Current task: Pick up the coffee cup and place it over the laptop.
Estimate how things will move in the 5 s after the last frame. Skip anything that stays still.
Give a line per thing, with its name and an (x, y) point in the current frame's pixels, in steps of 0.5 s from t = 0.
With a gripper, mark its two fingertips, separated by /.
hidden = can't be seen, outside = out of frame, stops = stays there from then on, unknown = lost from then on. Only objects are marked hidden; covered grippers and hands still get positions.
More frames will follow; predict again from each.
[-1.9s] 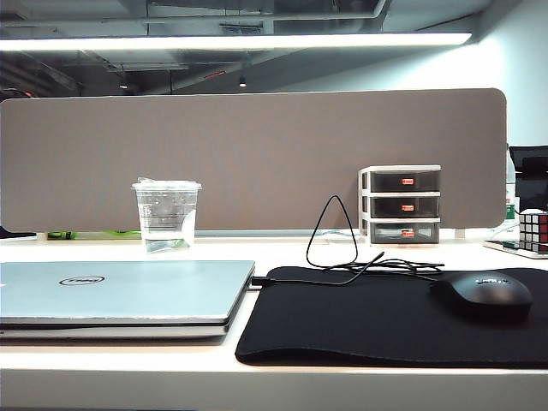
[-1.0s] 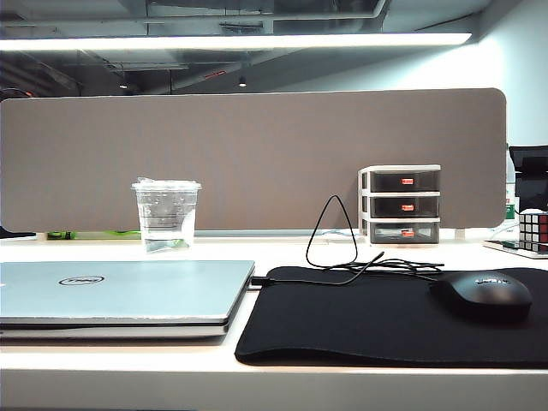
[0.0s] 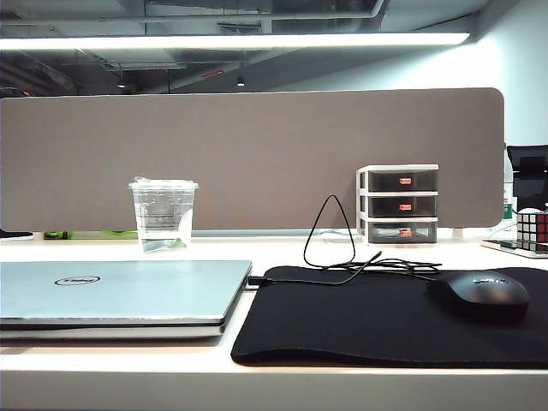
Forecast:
robot's left gripper: outside outside (9, 91)/(33, 71) (68, 152)/(106, 138) (95, 176)/(131, 168) (101, 180)/(136, 175) (99, 214)/(132, 221) (112, 220)/(144, 228) (126, 219)/(154, 224) (147, 215)/(172, 221) (165, 220)/(190, 225)

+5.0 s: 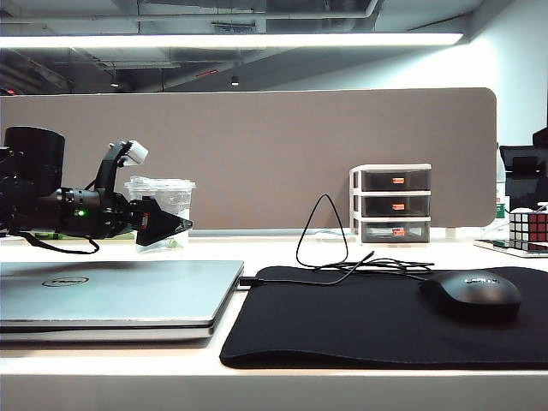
clear plastic lidded cup: (161, 214) (161, 214) (161, 214) (160, 202) (150, 179) (122, 180) (91, 201) (75, 214) (74, 216) (60, 216) (59, 215)
robot's left gripper: (165, 220)/(190, 225) (163, 220)/(189, 226) (165, 215)/(187, 221) (165, 196)/(185, 200) (158, 171)/(179, 172) (131, 175)/(156, 174) (94, 203)/(124, 202) (78, 203)/(120, 204) (82, 195)/(123, 194) (58, 185)/(102, 185) (60, 187)/(107, 188)

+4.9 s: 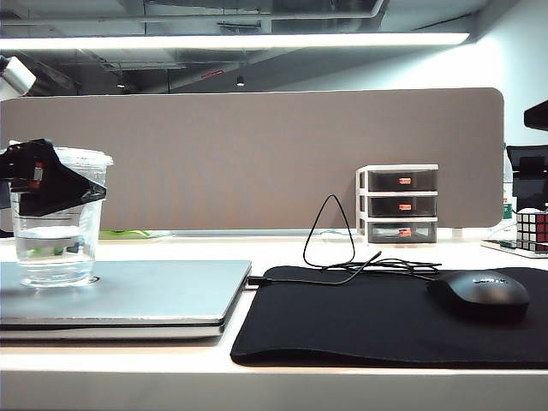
clear plastic lidded cup: (58, 215) (62, 215) (67, 216) (75, 217) stops
robot's left gripper: (59, 187)/(106, 188) (58, 229)/(105, 228) (64, 229)/(108, 228) (16, 250)/(69, 253) (7, 202)/(65, 193) (26, 169)/(60, 157) (26, 185)/(57, 175) outside/(34, 170) (3, 150)/(5, 149) outside outside

